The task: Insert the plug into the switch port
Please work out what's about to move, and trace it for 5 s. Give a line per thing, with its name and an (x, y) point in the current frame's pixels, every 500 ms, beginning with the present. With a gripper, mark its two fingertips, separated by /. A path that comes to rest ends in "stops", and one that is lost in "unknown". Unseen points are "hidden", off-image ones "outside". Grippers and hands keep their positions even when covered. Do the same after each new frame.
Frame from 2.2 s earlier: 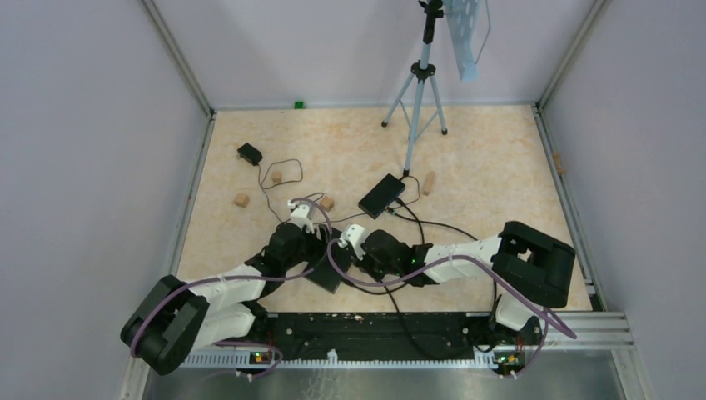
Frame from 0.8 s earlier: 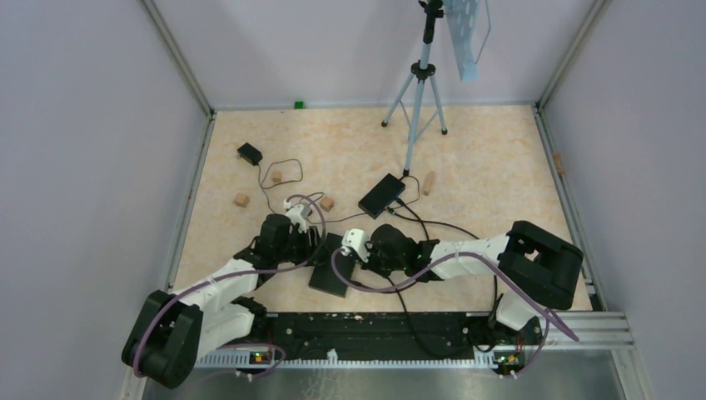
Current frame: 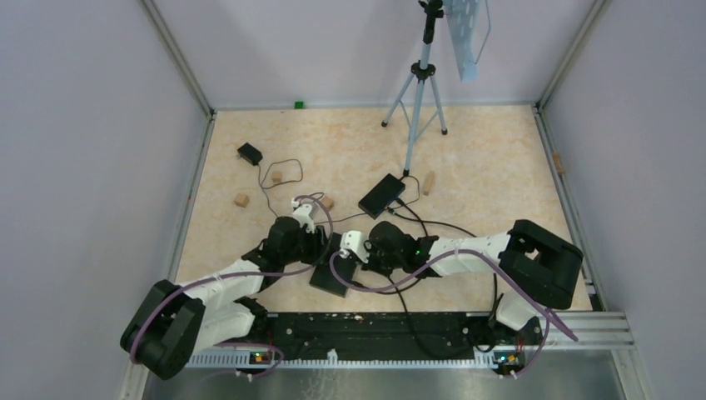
large black network switch: (334, 265) (333, 264) (331, 263) (333, 261) (333, 261) (332, 259) (330, 255) stops
small black box: (382, 196) (382, 196) (382, 196) (382, 196) (381, 195) (374, 190) (340, 170) stops
long black cable with plugs: (440, 284) (440, 284) (440, 284) (440, 284) (440, 284) (437, 276) (424, 241) (424, 226) stops
short black cable with plugs: (404, 254) (403, 254) (403, 253) (403, 253) (402, 253) (396, 248) (383, 225) (383, 215) stops
thin black power cord: (327, 199) (327, 199) (327, 199) (327, 199) (326, 199) (324, 197) (315, 187) stops
small wooden cylinder: (429, 182) (429, 182) (429, 182) (429, 182) (429, 182) (429, 182) hidden hidden (431, 167) stops
robot's left gripper: (329, 251)/(339, 253) (328, 247)/(340, 249) (316, 241)/(338, 239) (297, 221)/(323, 215) (302, 235)/(327, 232) (297, 261)/(323, 253) (294, 225)/(321, 217) (286, 213)/(315, 206) (268, 196)/(296, 184) (246, 197)/(271, 181) (254, 187)/(281, 179)
robot's right gripper: (365, 266)/(365, 265) (363, 267)/(363, 266) (364, 262)/(370, 244) (381, 243)/(398, 229) (417, 241)/(437, 238) (417, 242)/(418, 241) (392, 197)/(393, 197) (399, 186)/(410, 183) (416, 210)/(429, 207) (422, 214)/(436, 211) (430, 195)/(460, 195)

